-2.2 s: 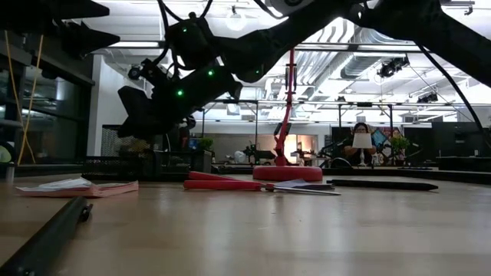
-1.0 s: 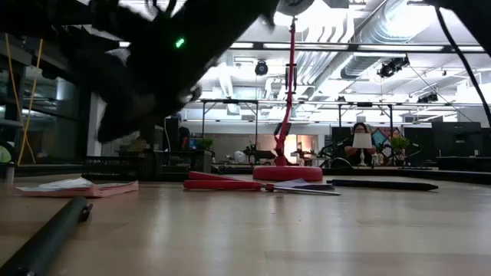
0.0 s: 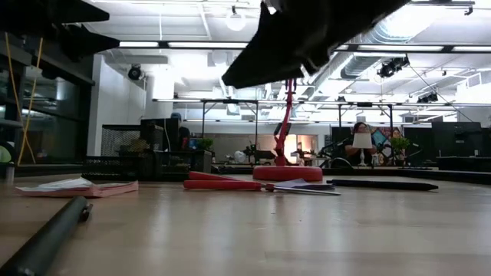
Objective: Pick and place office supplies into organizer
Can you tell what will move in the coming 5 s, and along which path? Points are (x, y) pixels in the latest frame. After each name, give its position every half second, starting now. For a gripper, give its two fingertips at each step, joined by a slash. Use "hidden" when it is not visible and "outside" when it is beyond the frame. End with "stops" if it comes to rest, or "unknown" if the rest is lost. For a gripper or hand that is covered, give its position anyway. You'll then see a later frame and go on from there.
red-handled scissors: (249, 184) (249, 184) (249, 184) (249, 184) (249, 184) (249, 184) (249, 184) (249, 184) (246, 184) (225, 166) (197, 138)
robot's right gripper: (223, 85)/(232, 88) (219, 121)/(227, 123) (216, 128)/(223, 131) (213, 147)/(221, 148) (201, 165)/(209, 165) (194, 167)/(202, 166) (198, 171)/(206, 168) (199, 186)/(208, 183) (202, 186)/(205, 185) (187, 169)/(189, 169) (169, 129)/(170, 129)

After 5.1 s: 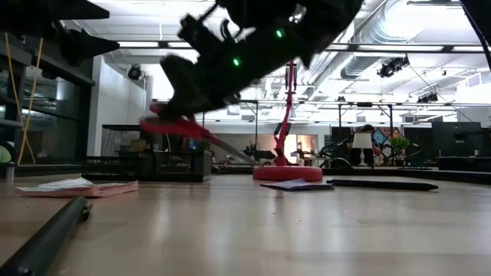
red-handled scissors: (192, 133) (173, 88) (169, 81) (167, 77) (164, 74) (164, 74) (166, 77) (167, 80) (167, 84) (165, 83) (160, 81)
robot's left gripper: (119, 42)/(109, 13) (118, 49)/(107, 15) (122, 73)/(114, 39) (123, 63)/(111, 25) (132, 72)/(125, 37) (142, 87)/(141, 57) (146, 76)/(145, 59) (146, 70)/(145, 65) (146, 68)/(146, 66) (148, 58)/(148, 55) (148, 49)/(148, 46)
robot's right gripper: (161, 116)/(162, 116) (150, 71)/(151, 71) (147, 63)/(148, 63) (147, 58)/(148, 58) (144, 55)/(145, 55) (144, 55)/(145, 55) (145, 60)/(146, 61) (145, 60)/(147, 61) (143, 61)/(148, 61) (155, 58)/(162, 56) (184, 65)/(191, 61)

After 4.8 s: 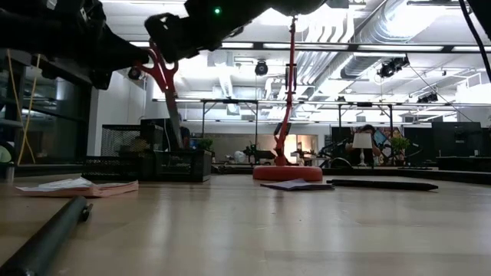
red-handled scissors: (163, 83) (155, 79) (152, 76) (144, 72) (136, 84) (128, 107) (137, 118) (145, 126) (147, 132) stops
robot's left gripper: (148, 55)/(148, 53) (146, 43)/(146, 42) (141, 41)/(141, 40) (131, 30)/(131, 29) (129, 52)/(130, 51) (127, 77)/(127, 77) (125, 90)/(126, 90) (127, 85)/(133, 81) (133, 49)/(121, 33) (126, 40)/(110, 24) (129, 43)/(115, 28)
robot's right gripper: (166, 53)/(173, 51) (189, 73)/(196, 69) (223, 100)/(230, 95) (232, 109)/(239, 105) (232, 109)/(238, 105) (232, 110)/(238, 105) (231, 110)/(238, 106) (230, 110)/(237, 106) (231, 128)/(238, 124) (222, 121)/(227, 121) (363, 106)/(363, 107)

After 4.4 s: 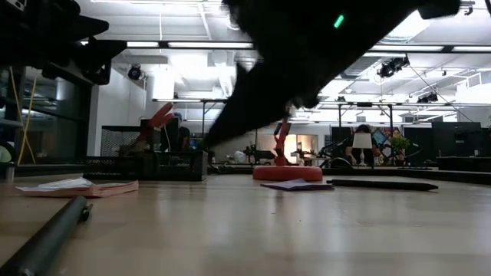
black pen: (382, 185) (382, 185) (382, 185) (382, 185) (382, 185) (384, 185) (384, 185) (384, 185) (367, 172) (323, 141) (279, 109)
robot's left gripper: (126, 40)/(110, 24) (128, 42)/(113, 26) (130, 45)/(116, 30) (130, 46)/(116, 32) (130, 47)/(116, 32) (130, 47)/(116, 33) (130, 48)/(116, 33) (129, 49)/(116, 35) (130, 49)/(117, 35) (129, 42)/(114, 26) (129, 42)/(116, 26)
robot's right gripper: (207, 142)/(213, 141) (348, 93)/(349, 94) (387, 144)/(388, 145) (395, 159)/(397, 161) (399, 166)/(400, 167) (404, 187)/(405, 189) (393, 177)/(394, 179) (383, 179)/(384, 180) (379, 189)/(381, 188) (362, 180)/(363, 180) (297, 126)/(299, 126)

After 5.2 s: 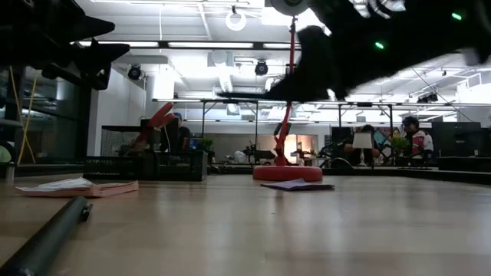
black pen: (262, 97) (228, 82) (195, 67) (168, 55) (166, 54) (165, 55) (165, 55) (165, 56) (167, 59) (173, 63) (161, 62)
robot's left gripper: (129, 43)/(116, 25) (132, 48)/(120, 29) (135, 55)/(125, 37) (136, 56)/(127, 38) (137, 52)/(128, 34) (139, 50)/(133, 37) (146, 52)/(141, 40) (145, 45)/(144, 43) stops
robot's right gripper: (264, 98)/(265, 98) (223, 80)/(225, 80) (189, 65)/(191, 65) (172, 60)/(174, 61) (170, 56)/(171, 57) (167, 56)/(168, 56) (166, 56)/(167, 57) (165, 57)/(167, 58) (165, 64)/(168, 65) (180, 116)/(185, 117) (205, 139)/(211, 137)

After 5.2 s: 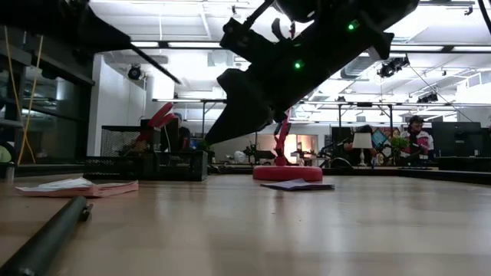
black pen: (150, 60) (131, 62) (123, 79) (124, 100) (132, 116) (143, 136) (140, 142) (135, 144) stops
robot's left gripper: (132, 41)/(131, 40) (118, 30)/(118, 27) (114, 54)/(115, 52) (119, 70)/(120, 69) (131, 88)/(132, 87) (144, 113)/(145, 112) (143, 122)/(147, 122) (149, 90)/(158, 85) (127, 11)/outside outside (117, 23)/outside
robot's right gripper: (207, 141)/(212, 139) (207, 144)/(213, 141) (208, 145)/(213, 142) (207, 145)/(212, 142) (207, 145)/(212, 143) (206, 146)/(211, 144) (206, 147)/(211, 145) (207, 148)/(211, 146) (228, 167)/(233, 164) (259, 185)/(281, 178) (284, 183)/(307, 171)

